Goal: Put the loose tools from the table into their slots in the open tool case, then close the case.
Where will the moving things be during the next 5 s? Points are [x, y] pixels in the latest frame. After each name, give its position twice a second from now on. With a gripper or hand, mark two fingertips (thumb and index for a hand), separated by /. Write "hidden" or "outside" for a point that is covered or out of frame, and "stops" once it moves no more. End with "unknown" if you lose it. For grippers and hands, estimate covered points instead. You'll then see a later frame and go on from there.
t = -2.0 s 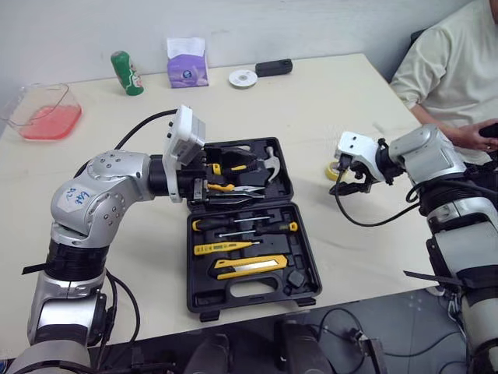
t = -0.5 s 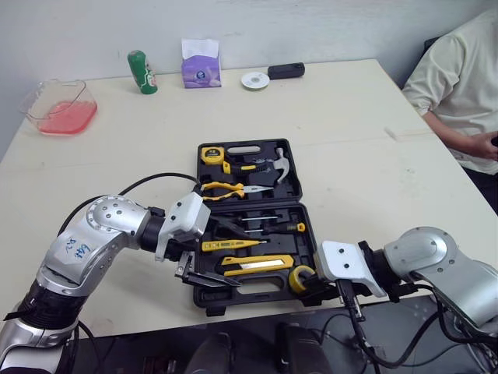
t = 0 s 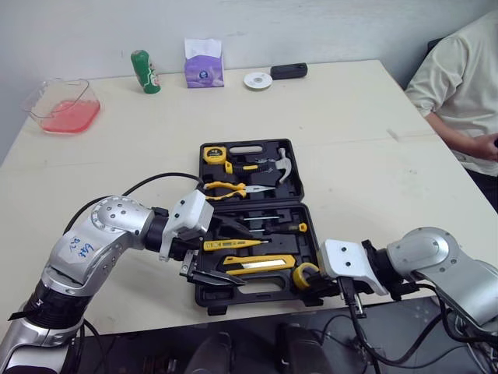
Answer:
yellow tape roll: [307, 277] [306, 275] [305, 278] [305, 280] [305, 280] [305, 280] [308, 283] [308, 287] [307, 288] [306, 287] [303, 286]
left gripper: [254, 235]/[248, 283] [258, 233]/[252, 281] [260, 232]/[254, 280] [262, 229]/[255, 278] [213, 209]/[218, 240] [198, 213]/[200, 223] [205, 212]/[205, 218] [201, 216]/[201, 222] [206, 198]/[206, 202] [209, 194]/[209, 198] [210, 195]/[210, 199]
right gripper: [307, 272]/[300, 293] [290, 251]/[294, 301] [292, 268]/[293, 292] [293, 278]/[292, 284] [329, 222]/[328, 227] [318, 204]/[318, 208] [308, 205]/[309, 209] [318, 212]/[319, 216] [303, 187]/[303, 191] [296, 182]/[296, 186] [293, 184]/[293, 189]

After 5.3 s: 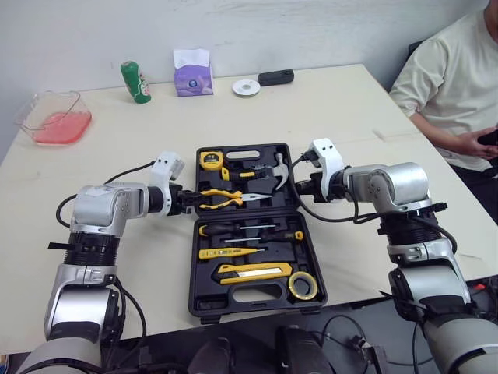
yellow tape roll: [302, 286] [306, 247] [299, 239] hidden hidden hidden hidden hidden hidden hidden hidden
black plastic tool case: [253, 234] [257, 180] [257, 187] [260, 215] [263, 218] [266, 217] [288, 216] [302, 217] [304, 217] [302, 218] [300, 218]
left gripper: [210, 196]/[210, 200] [209, 161]/[210, 166] [206, 176]/[209, 181] [183, 204]/[189, 218] [162, 200]/[171, 222] [209, 162]/[210, 166] [227, 173]/[227, 178] [244, 173]/[244, 176] [306, 189]/[306, 192] [345, 209]/[345, 213] [344, 217]/[342, 221]
right gripper: [291, 185]/[292, 190] [298, 150]/[298, 156] [306, 167]/[305, 171] [322, 223]/[319, 239] [333, 267]/[329, 295] [311, 277]/[310, 282] [326, 258]/[325, 264] [358, 248]/[357, 253] [369, 247]/[368, 251] [364, 242]/[363, 246] [361, 235]/[359, 239]
human hand: [495, 128]/[496, 150] [490, 123]/[496, 143] [486, 118]/[496, 138] [491, 125]/[496, 146] [496, 134]/[496, 155] [496, 131]/[496, 152] [496, 135]/[496, 153] [496, 138]/[496, 156] stops

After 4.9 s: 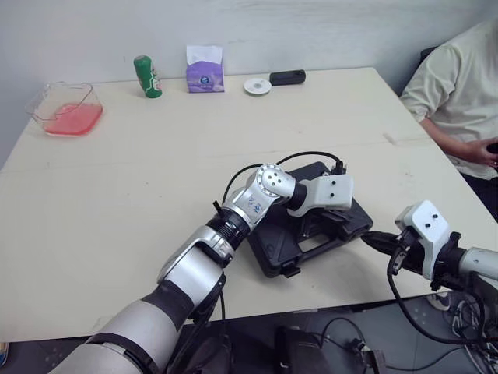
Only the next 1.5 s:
left gripper: [349, 218]/[348, 222] [321, 211]/[319, 214] [287, 242]/[285, 245] [280, 251]/[277, 254]
right gripper: [363, 235]/[361, 238] [352, 237]/[351, 241] [301, 276]/[301, 281] [286, 273]/[285, 278]

